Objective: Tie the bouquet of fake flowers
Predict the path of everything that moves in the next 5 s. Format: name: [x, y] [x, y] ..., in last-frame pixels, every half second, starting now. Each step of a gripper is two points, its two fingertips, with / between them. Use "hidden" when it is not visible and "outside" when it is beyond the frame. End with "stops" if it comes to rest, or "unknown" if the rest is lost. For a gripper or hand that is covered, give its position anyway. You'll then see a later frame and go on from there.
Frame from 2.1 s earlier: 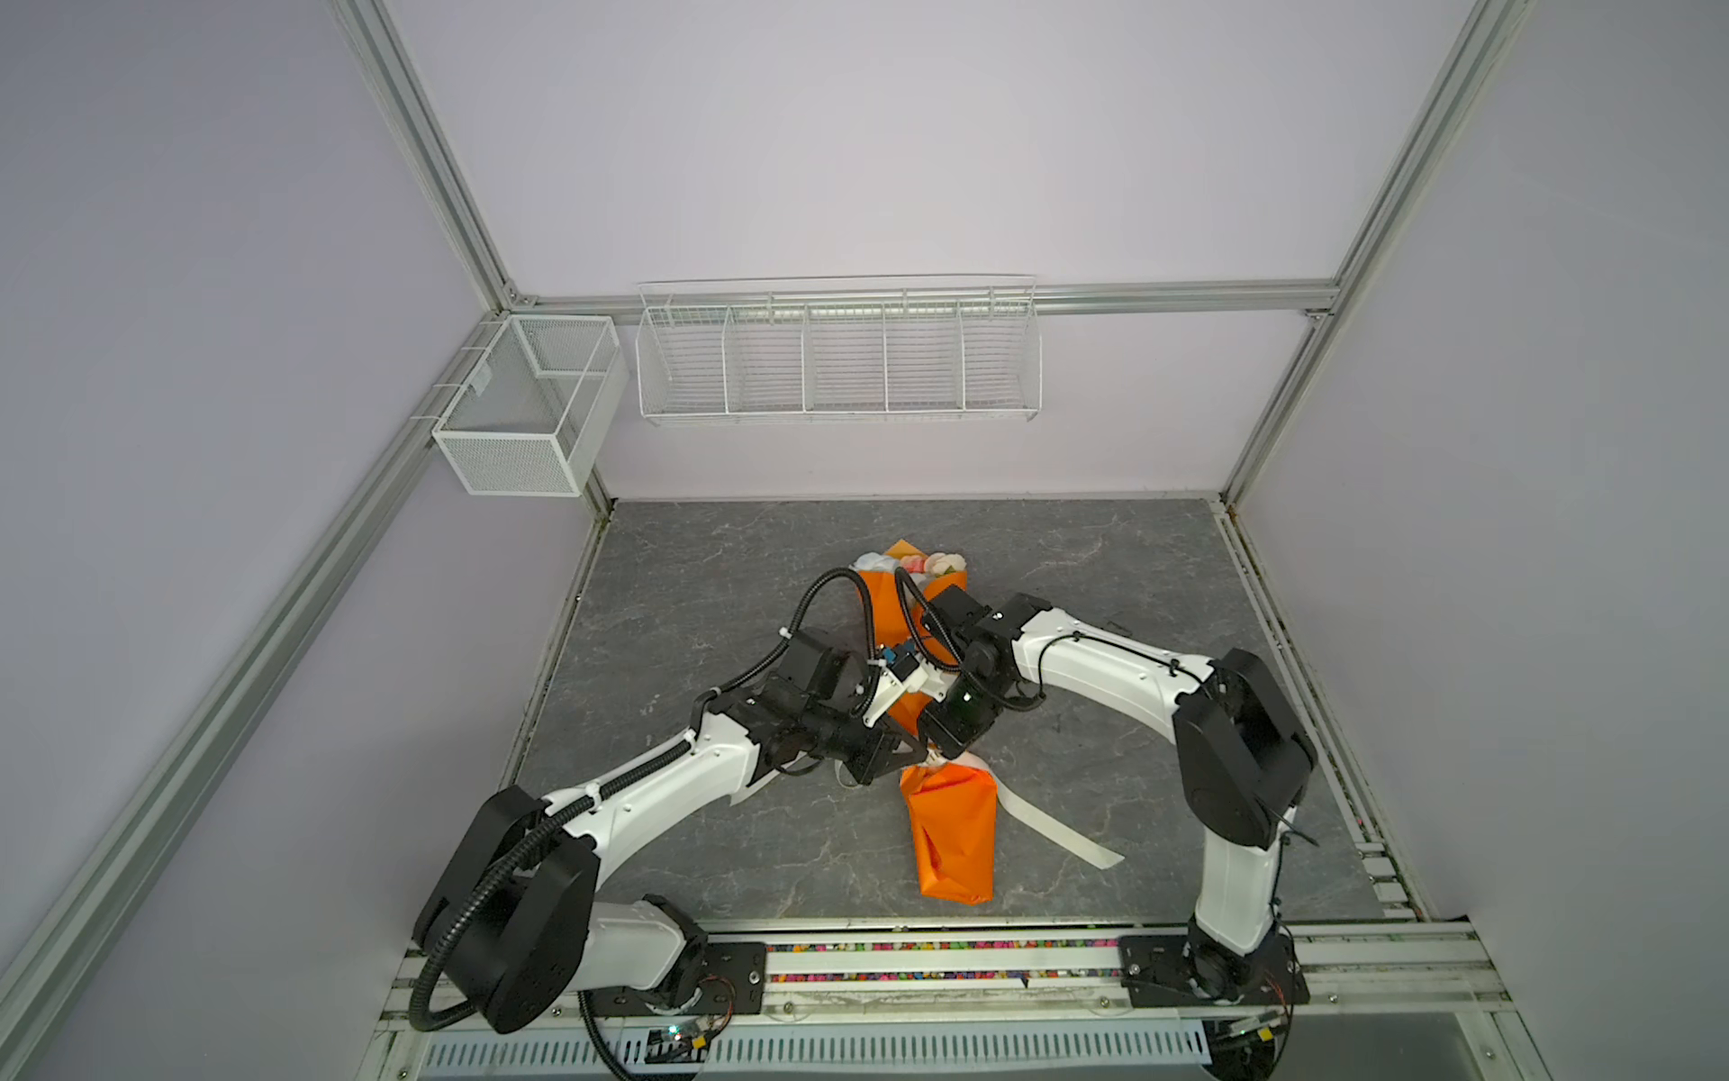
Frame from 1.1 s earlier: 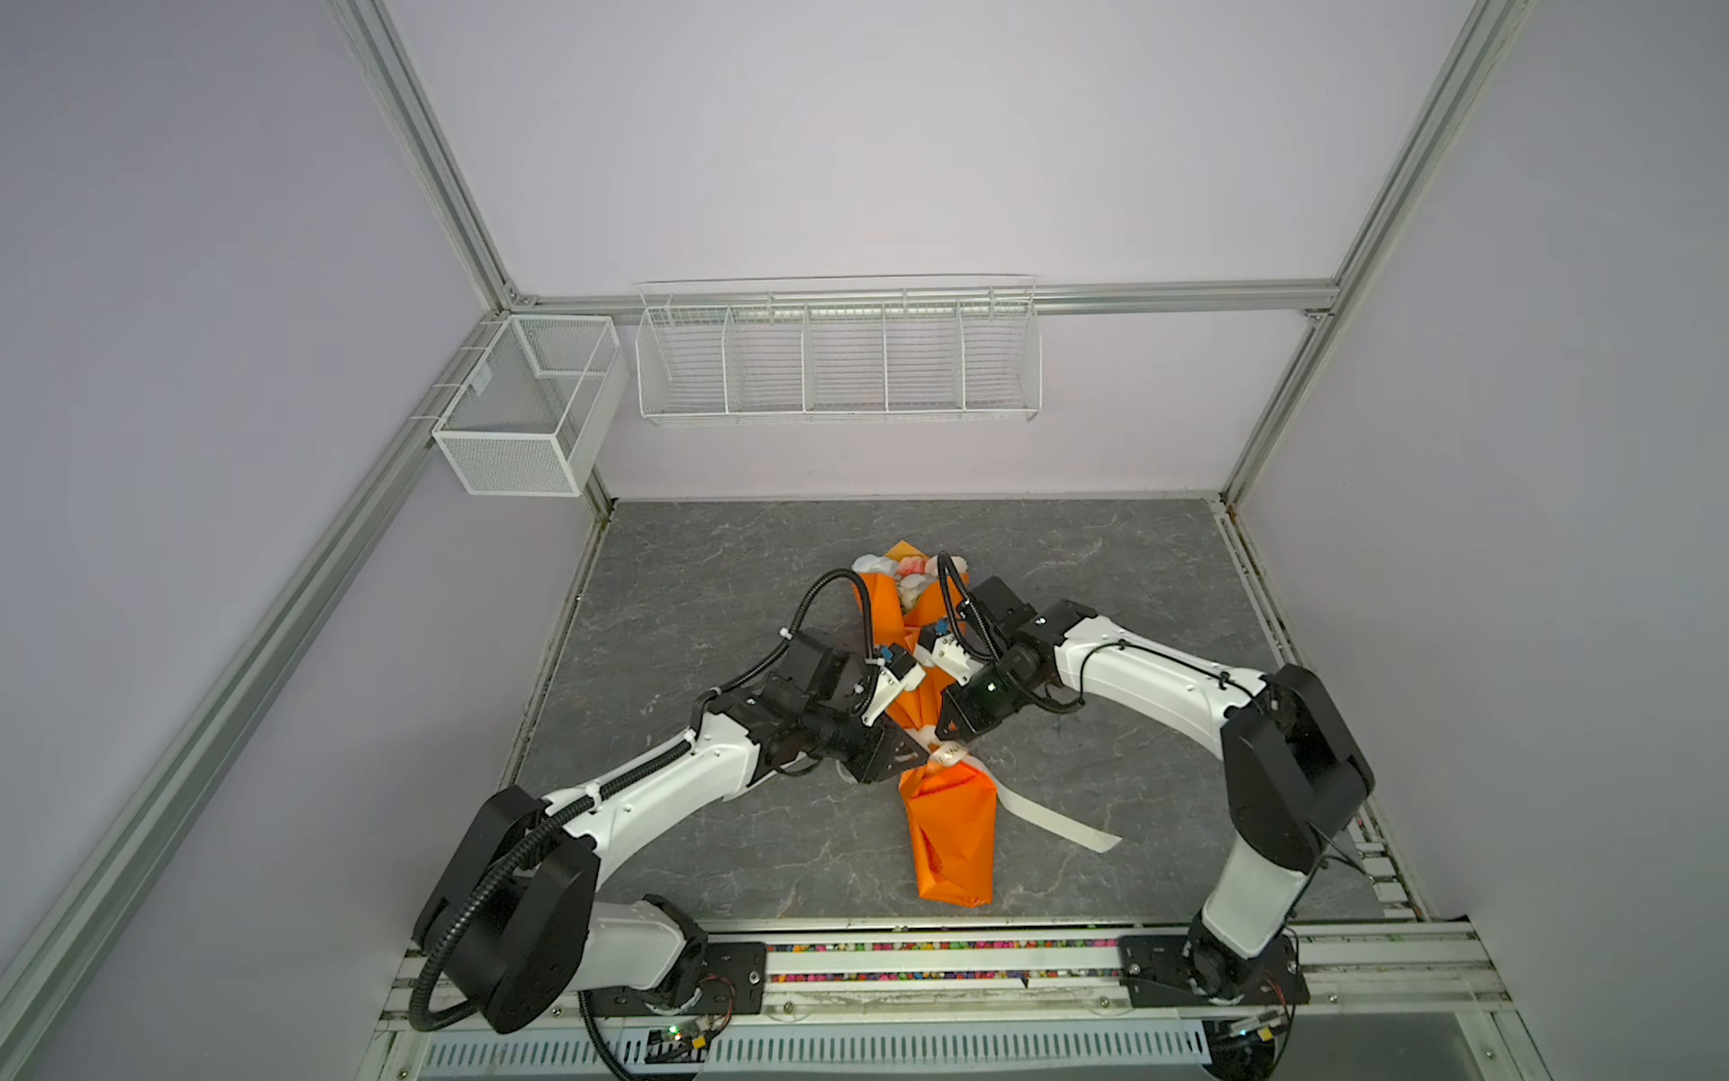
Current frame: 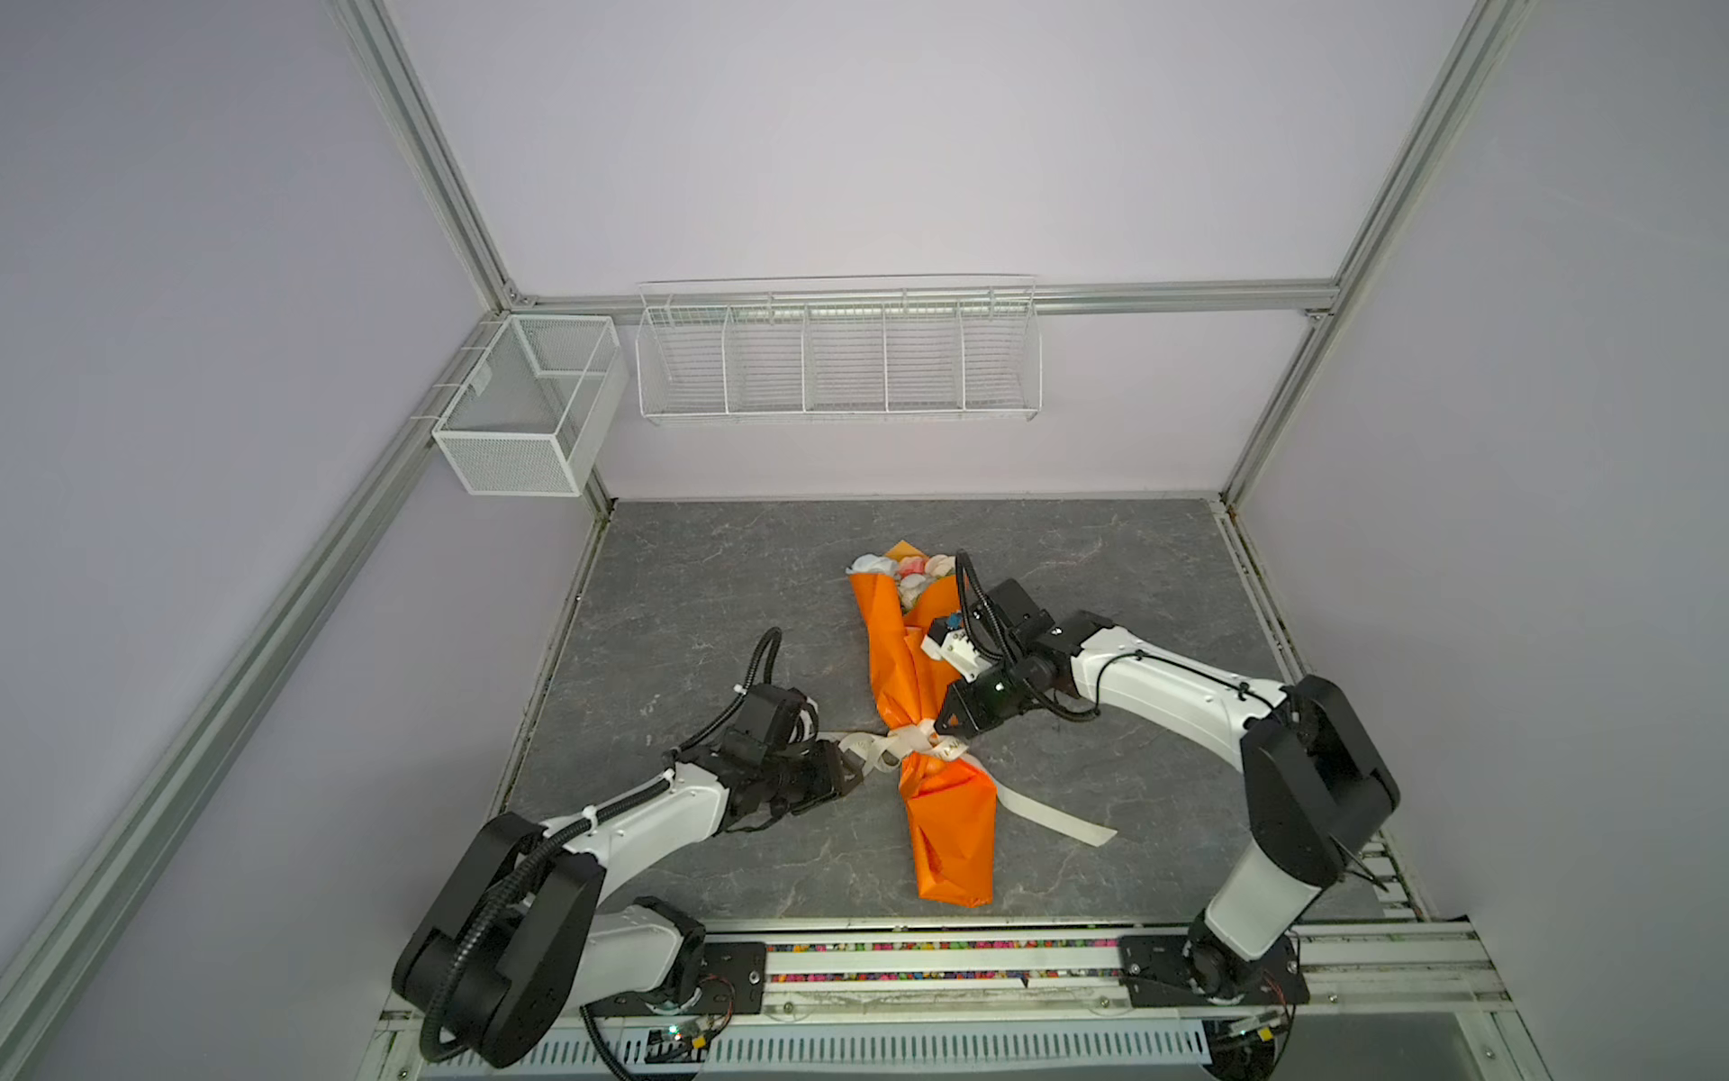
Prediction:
left gripper: [862, 757]/[859, 778] [859, 749]/[856, 773] [851, 749]/[849, 771] [849, 750]/[846, 770] [862, 757]/[859, 768] [869, 763]/[866, 774] [854, 783]/[852, 791] [843, 789]/[841, 797] [835, 788]/[832, 796] [841, 780]/[839, 788] [847, 775]/[844, 783]
right gripper: [937, 727]/[946, 735] [937, 727]/[946, 735] [937, 727]/[946, 735] [943, 725]/[951, 733] [962, 719]/[970, 727] [975, 719]/[981, 727] [988, 718]/[993, 726] [996, 717]/[1002, 725] [1010, 725]/[1015, 734] [1008, 746]/[1014, 758] [990, 744]/[1000, 758]

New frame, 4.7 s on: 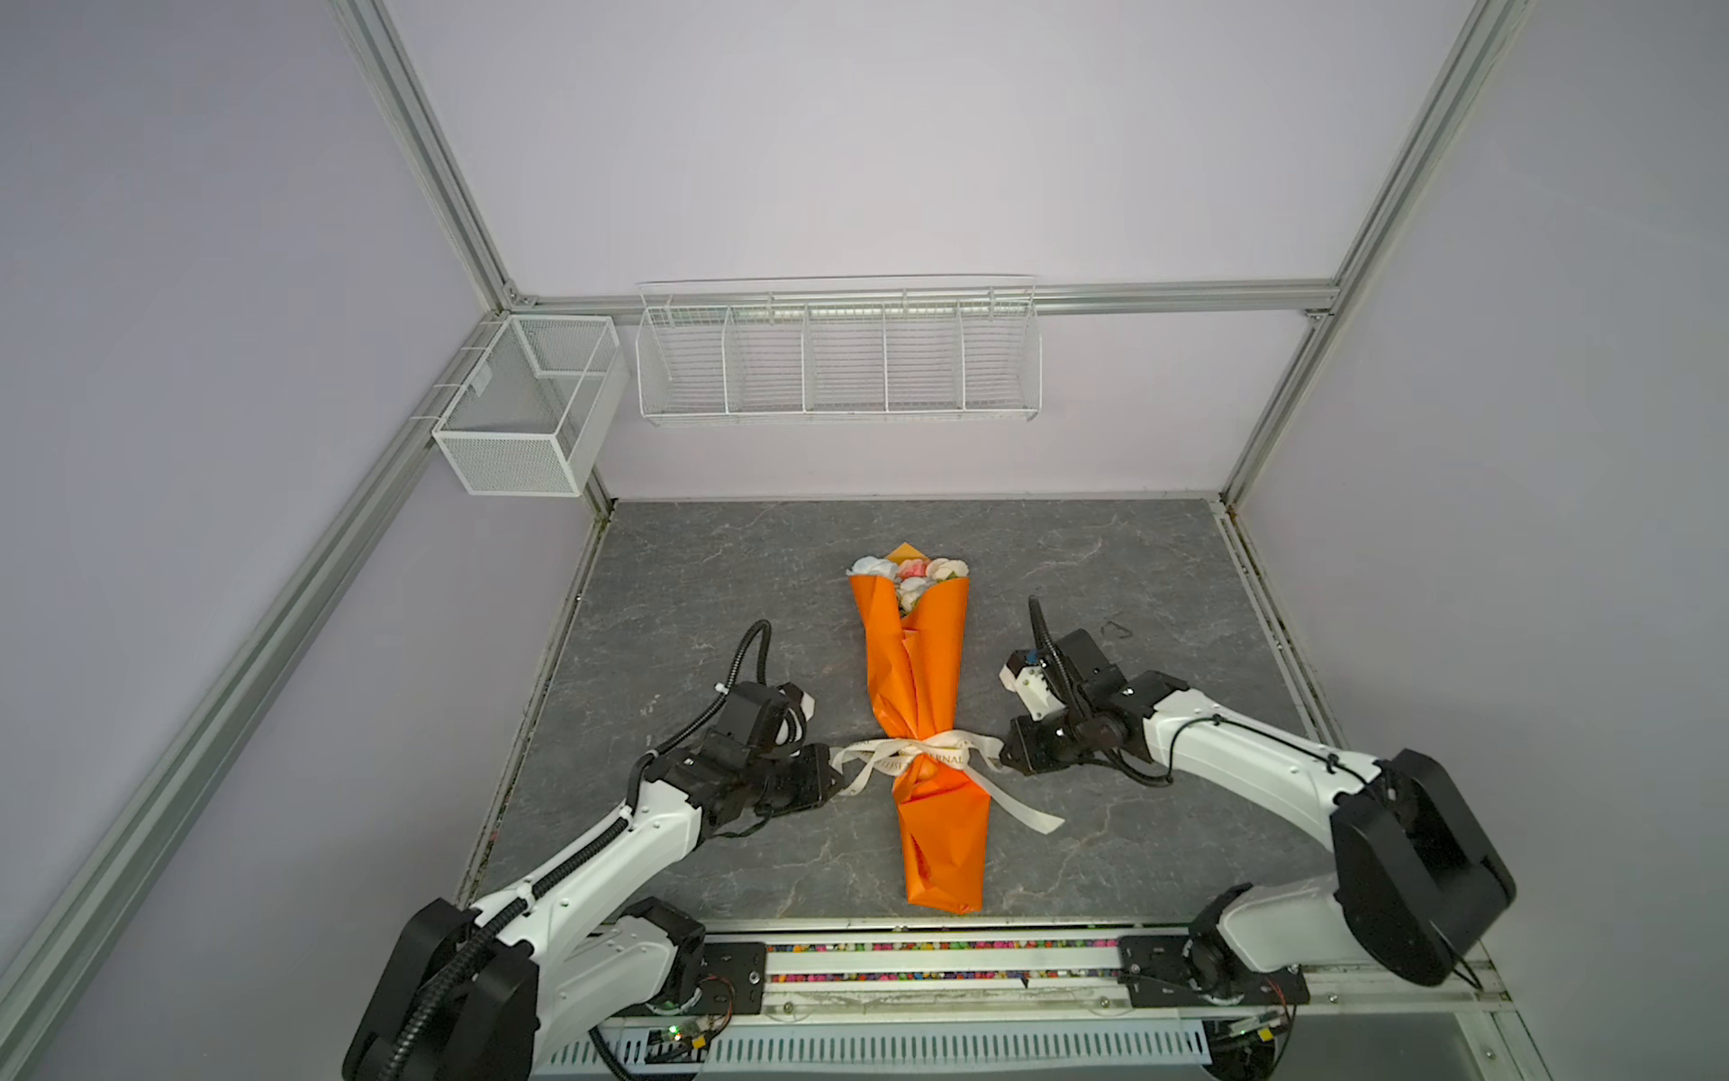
left gripper: [846, 776]/[843, 784] [848, 774]/[846, 782] [851, 773]/[848, 781] [851, 773]/[848, 781] [851, 773]/[848, 781] [853, 773]/[850, 781] [856, 783]/[854, 792] [844, 803]/[841, 814] [830, 810]/[827, 821] [838, 803]/[835, 813] [839, 799]/[837, 809]
right gripper: [1000, 751]/[1008, 765] [983, 739]/[994, 753] [967, 727]/[981, 740] [962, 727]/[981, 743] [962, 729]/[981, 743] [989, 731]/[1000, 743] [1015, 737]/[1019, 748] [1026, 743]/[1029, 754] [1028, 741]/[1032, 754] [1027, 735]/[1032, 754] [948, 774]/[955, 792]

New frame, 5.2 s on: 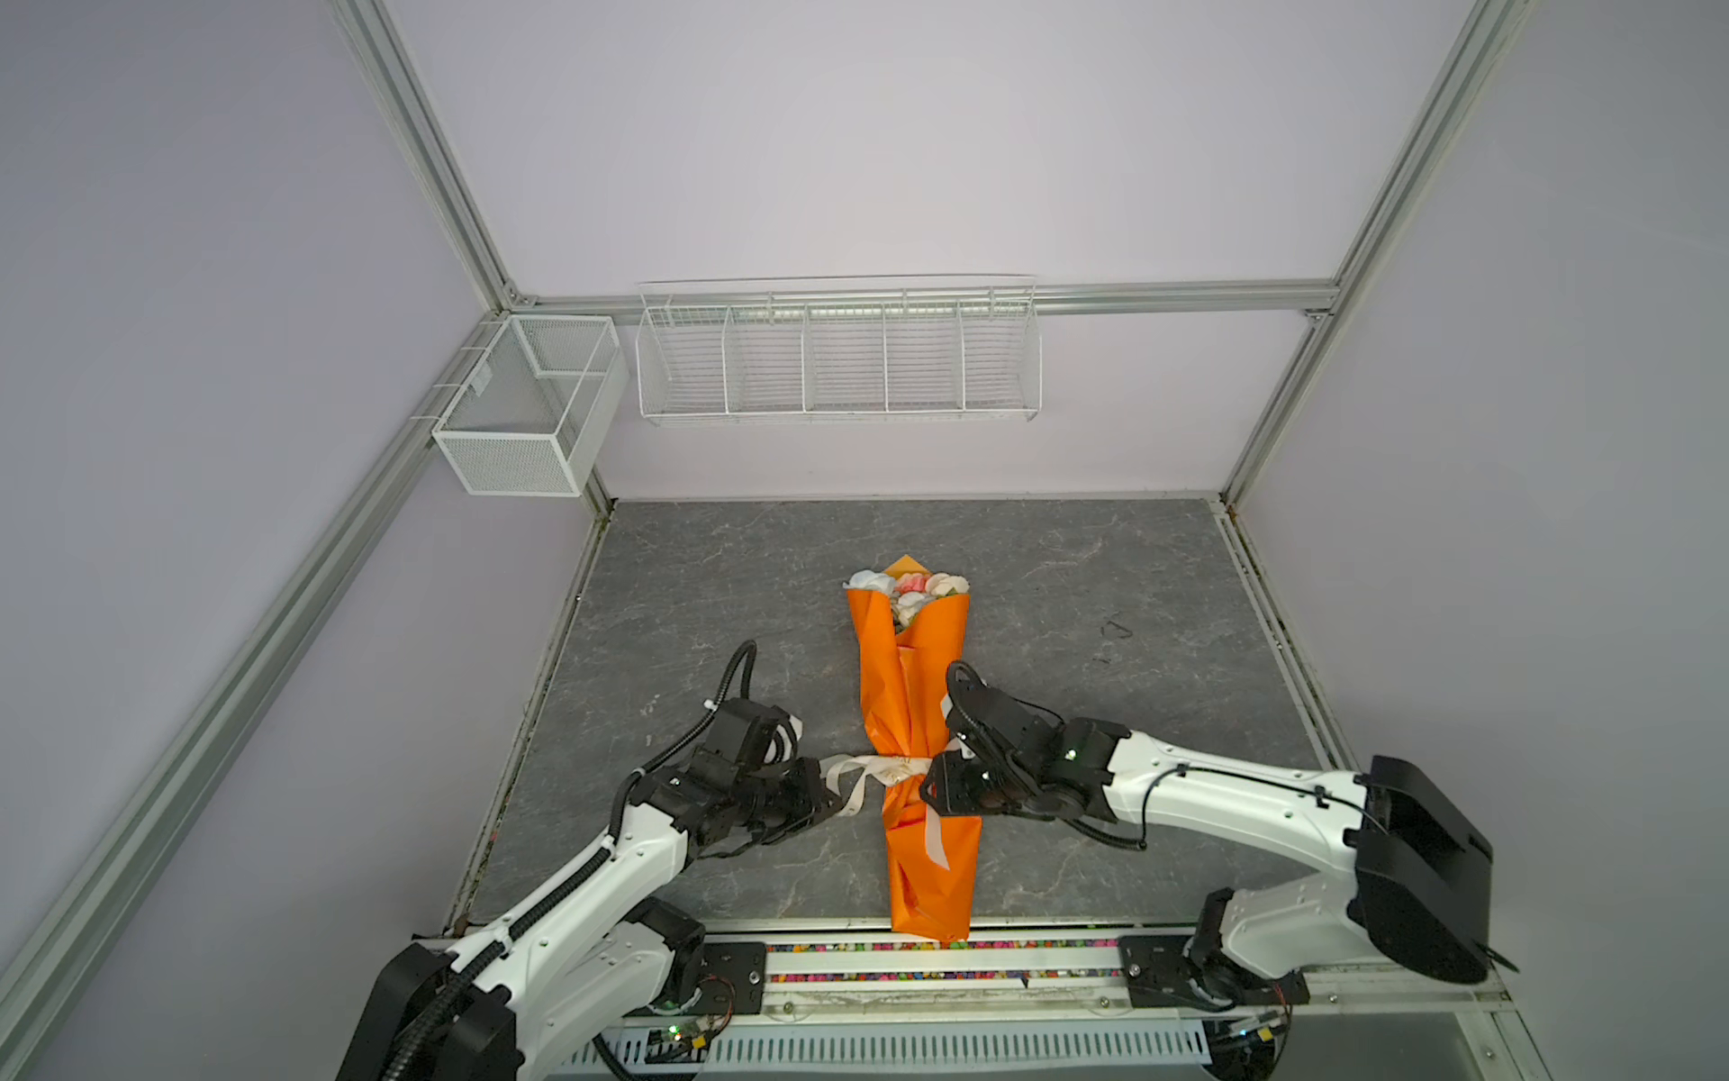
right gripper: [921, 786]/[929, 805] [921, 789]/[929, 808] [924, 835]/[934, 846] [942, 811]/[953, 823] [962, 783]/[973, 796] [963, 766]/[974, 779] [958, 754]/[969, 766] [956, 743]/[966, 754] [972, 743]/[980, 754] [990, 738]/[996, 749] [1024, 728]/[1030, 741]

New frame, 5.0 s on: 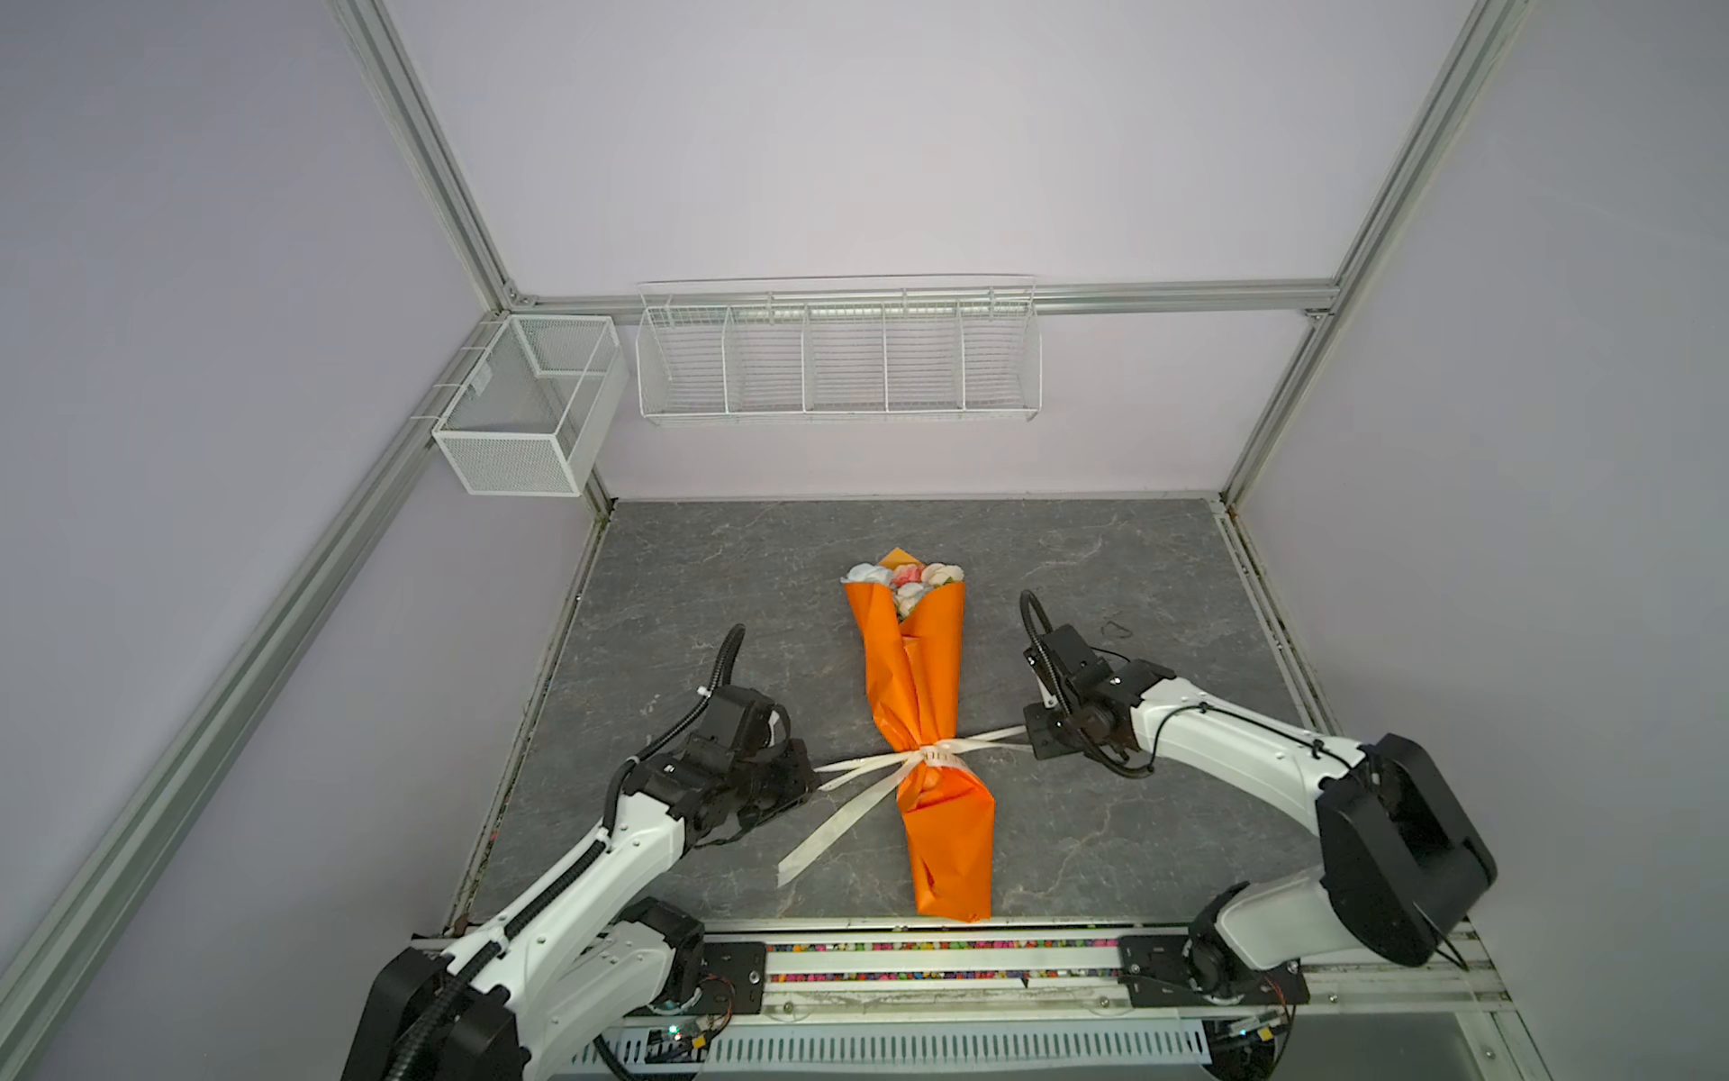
orange-wrapped flower bouquet: [927, 727] [929, 705] [978, 684] [983, 681] [983, 681] [979, 685] [971, 694] [967, 697] [963, 685] [956, 666] [954, 663]
cream ribbon: [910, 770] [916, 743] [981, 724] [994, 722] [994, 722] [984, 724] [962, 730] [954, 732] [950, 719] [946, 699] [944, 695]
left gripper: [821, 776]/[819, 784] [824, 735]/[821, 743] [765, 713]/[773, 740] [811, 689]/[827, 722] [878, 651]/[889, 676] [900, 637]/[911, 658] [890, 613]/[901, 632] [885, 604]/[897, 623] [904, 600]/[920, 622] [935, 596]/[948, 621] [928, 612]/[934, 632]
right gripper: [1027, 727]/[1032, 740] [1043, 705]/[1046, 719] [1086, 684]/[1089, 700] [1083, 668]/[1089, 697] [1024, 654]/[1032, 673] [997, 655]/[1008, 674] [997, 656]/[1008, 675] [989, 654]/[1000, 673] [977, 642]/[988, 659] [974, 627]/[984, 643] [977, 627]/[988, 643]

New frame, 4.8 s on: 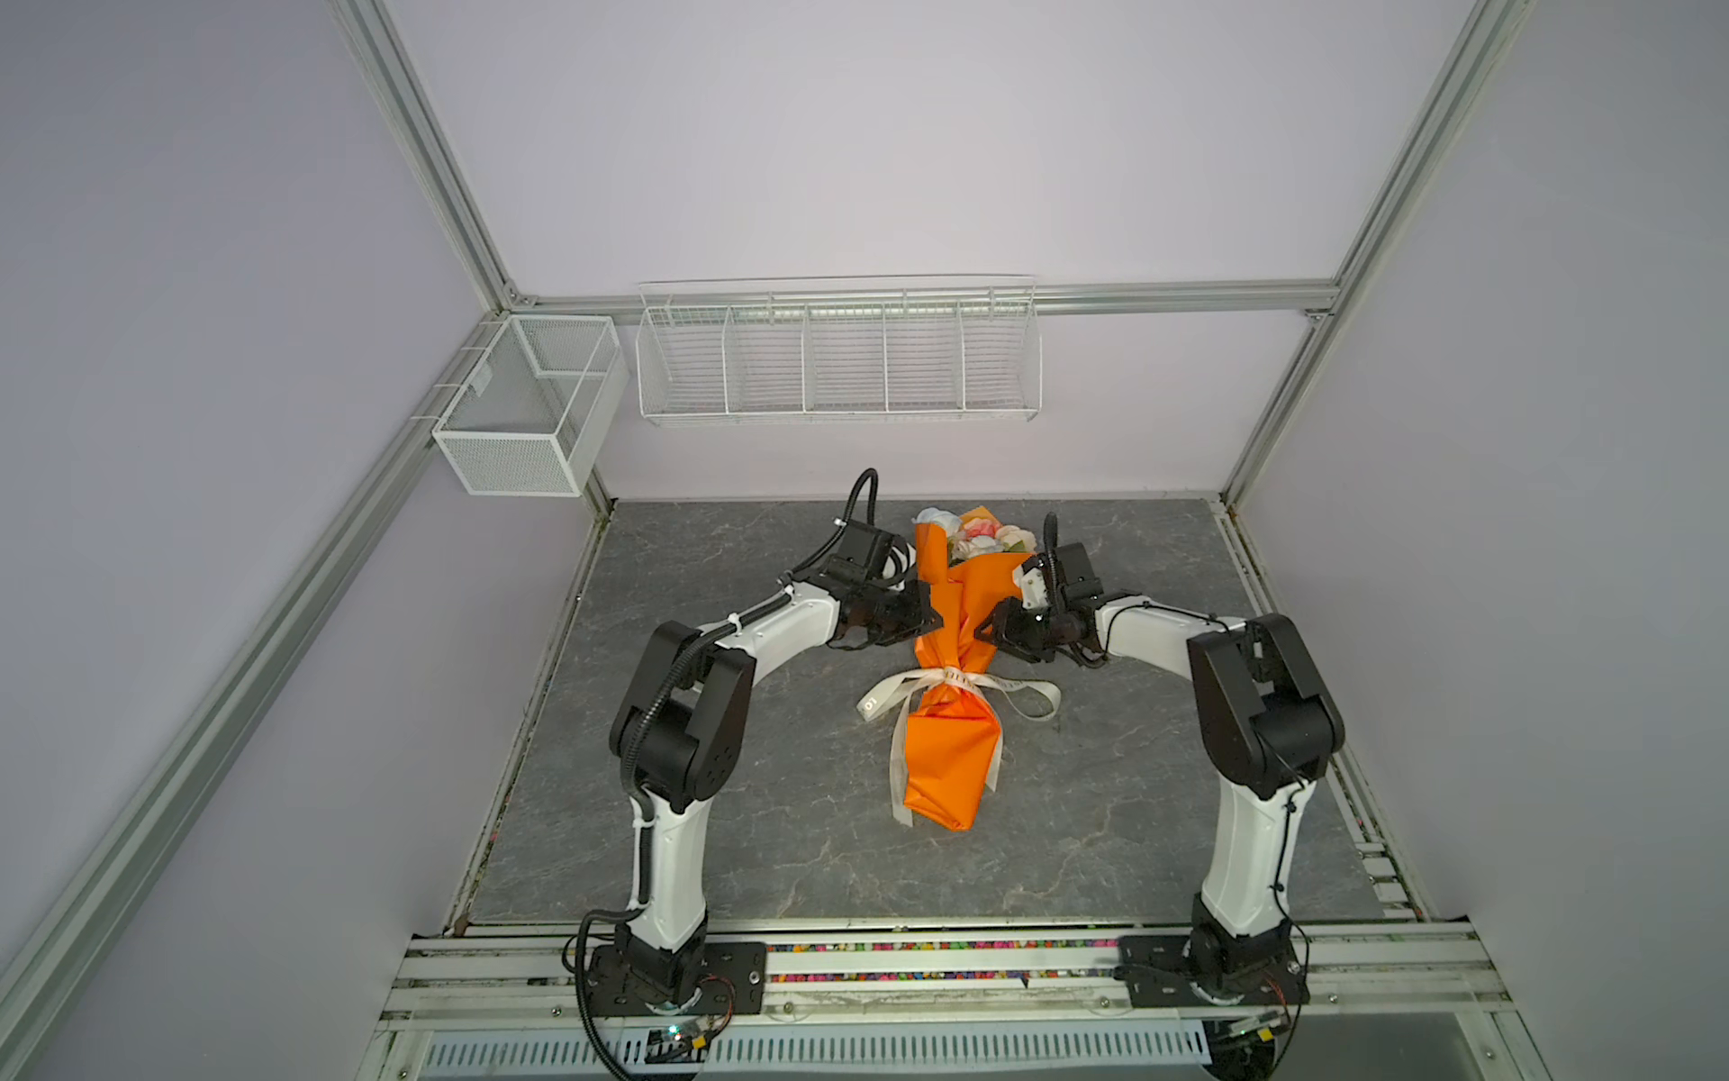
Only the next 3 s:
left gripper: [935, 603]/[940, 624] [918, 627]/[924, 643] [910, 624]/[916, 640] [857, 607]/[868, 627] [705, 632]/[719, 668] stops
right gripper: [975, 627]/[986, 643] [981, 627]/[991, 643] [983, 608]/[994, 624] [1053, 567]/[1058, 595] [1132, 646]/[1129, 678] [1127, 648]/[1124, 683] [1122, 651]/[1119, 688]

